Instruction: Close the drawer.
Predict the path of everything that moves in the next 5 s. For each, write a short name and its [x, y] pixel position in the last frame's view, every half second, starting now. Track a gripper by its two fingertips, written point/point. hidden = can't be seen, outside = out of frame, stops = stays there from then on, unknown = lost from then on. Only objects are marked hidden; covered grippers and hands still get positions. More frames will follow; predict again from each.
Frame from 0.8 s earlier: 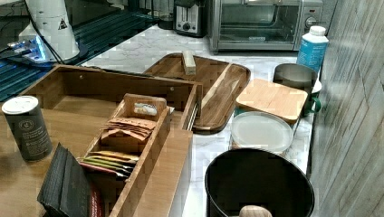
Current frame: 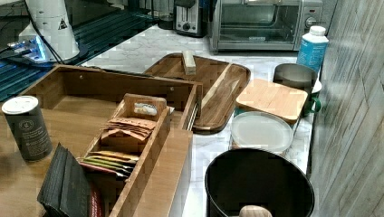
wooden drawer: [114, 103] [114, 103] [114, 103] [113, 105] [111, 107] [110, 109] [104, 121] [96, 135] [89, 150] hidden hidden
black robot gripper: outside outside [180, 61]/[184, 61] [164, 68]/[168, 68] [148, 75]/[152, 76] [132, 82]/[136, 83] [129, 91]/[133, 93] [129, 101]/[134, 103] [130, 111]/[134, 113] stops

